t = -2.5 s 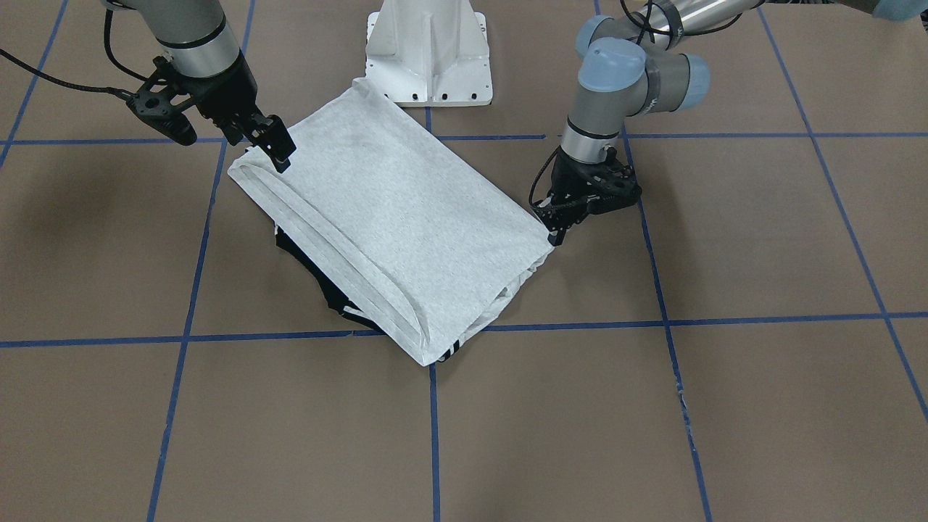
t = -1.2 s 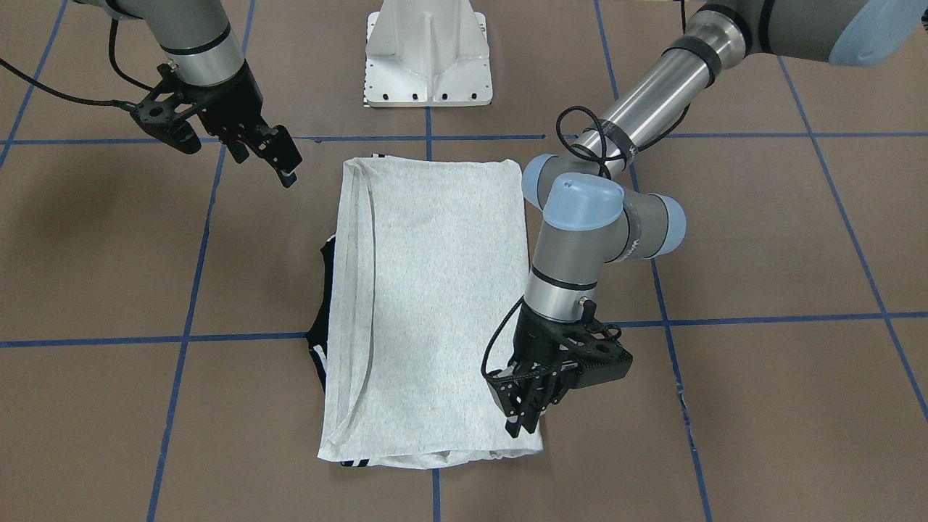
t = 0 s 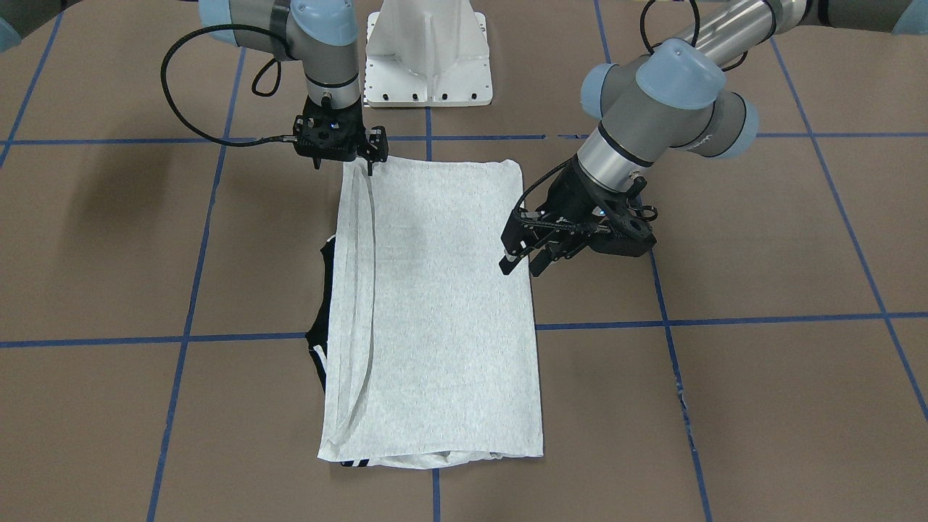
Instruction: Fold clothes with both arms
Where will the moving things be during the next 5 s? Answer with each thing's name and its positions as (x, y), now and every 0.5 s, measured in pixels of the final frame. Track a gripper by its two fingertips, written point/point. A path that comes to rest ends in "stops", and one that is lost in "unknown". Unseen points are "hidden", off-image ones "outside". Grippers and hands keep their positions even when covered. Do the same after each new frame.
robot's left gripper: (531, 274)/(504, 272) (531, 274)/(504, 271) (532, 275)/(504, 272) (531, 274)/(504, 271) (538, 274)/(511, 271) (546, 272)/(519, 270) (551, 269)/(524, 267) (552, 267)/(526, 265) (556, 265)/(530, 263) (559, 263)/(532, 260) (559, 255)/(533, 252)
robot's right gripper: (369, 173)/(321, 167) (368, 183)/(321, 184) (359, 191)/(312, 192) (315, 199)/(265, 203) (346, 216)/(294, 219) (368, 276)/(316, 278) (307, 330)/(249, 335) (328, 311)/(270, 310) (380, 238)/(330, 224) (408, 195)/(370, 177) (391, 186)/(357, 166)

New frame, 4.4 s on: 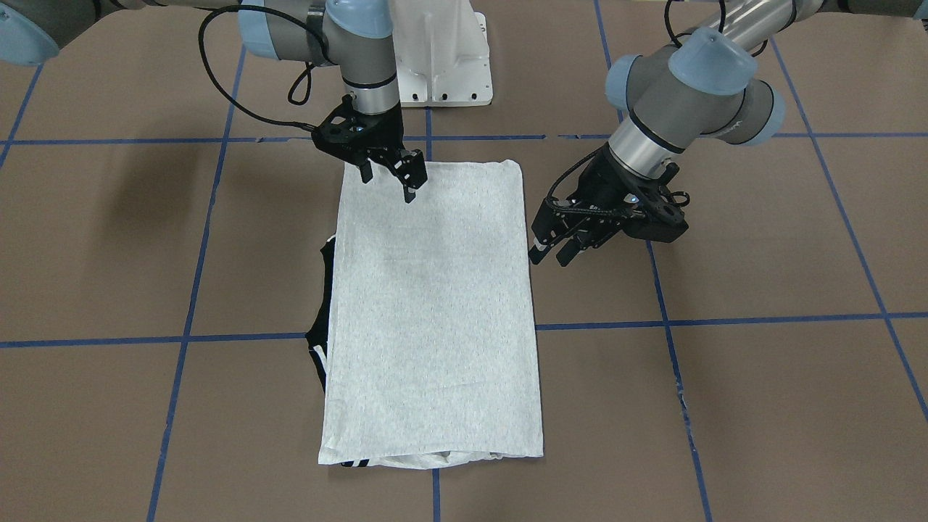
robot's left gripper: (559, 263)/(533, 261) (559, 255)/(533, 252) (559, 253)/(533, 250) (560, 251)/(534, 247) (560, 248)/(533, 244) (562, 244)/(536, 239) (562, 230)/(536, 225) (530, 200)/(506, 199) (525, 173)/(503, 175) stops
robot's right gripper: (408, 201)/(369, 183) (395, 187)/(361, 167) (383, 185)/(351, 165) (385, 180)/(355, 163) (379, 180)/(362, 170) (372, 178)/(371, 177) (376, 172)/(375, 171) (373, 160)/(372, 159) stops

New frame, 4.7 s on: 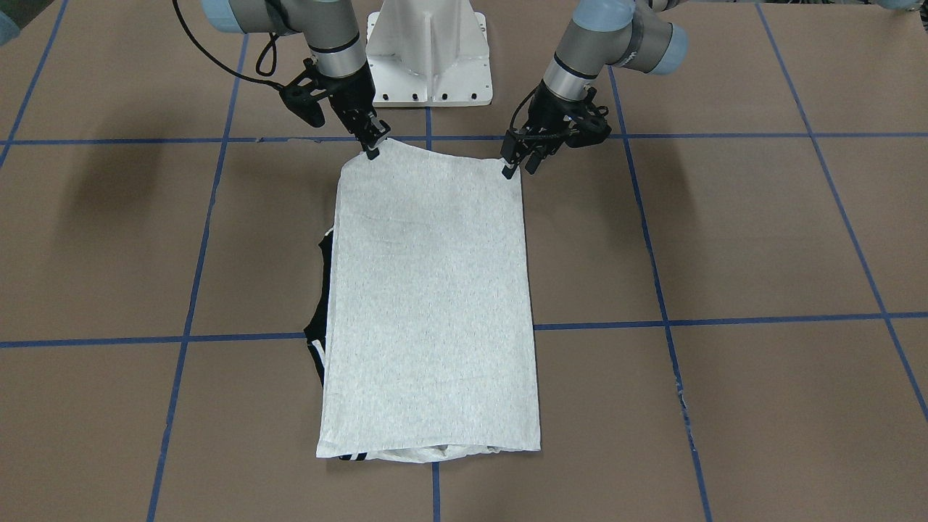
grey shirt with black stripes: (428, 306) (428, 306) (428, 306) (427, 300) (425, 290) (420, 268) (409, 225) (410, 254) (412, 273) (414, 290) (415, 297)
robot's left gripper: (528, 173)/(505, 178) (525, 172)/(505, 176) (522, 167)/(503, 171) (514, 167)/(508, 169) (507, 164)/(506, 164) (484, 120)/(483, 120) (482, 87)/(480, 87) (489, 145)/(488, 145) (489, 195)/(488, 195) (500, 247)/(498, 247) (502, 273)/(501, 273)
robot's right gripper: (373, 157)/(372, 157) (374, 157)/(373, 156) (374, 157)/(373, 156) (374, 157)/(373, 156) (375, 156)/(373, 155) (368, 118)/(366, 117) (341, 92)/(340, 91) (338, 161)/(337, 160) (342, 224)/(341, 223) (343, 283)/(342, 282) (347, 302)/(346, 301)

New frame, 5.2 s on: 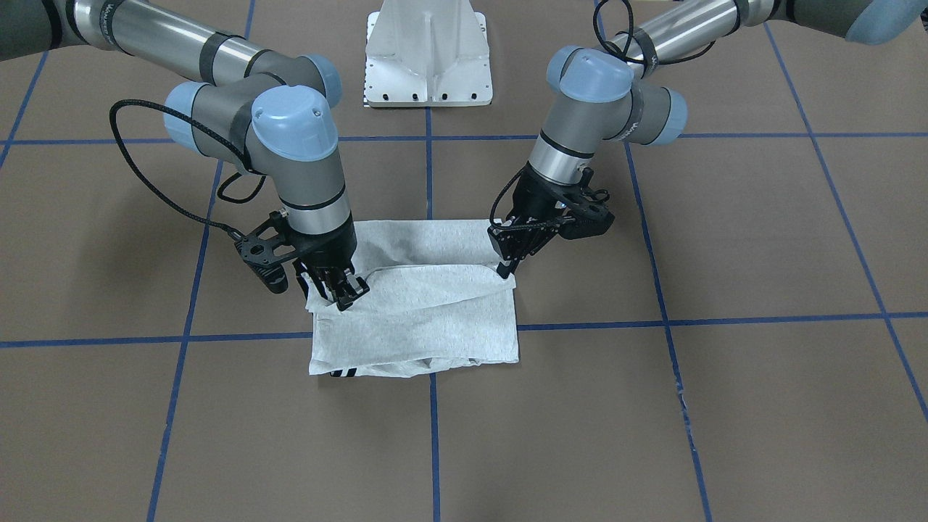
robot's left gripper: (504, 277)/(503, 277) (539, 329)/(517, 335) (581, 351)/(537, 357) (662, 345)/(611, 337) (810, 298)/(751, 280) outside/(881, 229) outside outside outside outside outside/(916, 182)
robot's right gripper: (345, 307)/(344, 306) (320, 367)/(297, 350) (264, 406)/(218, 378) (138, 383)/(86, 364) outside outside outside outside outside stops

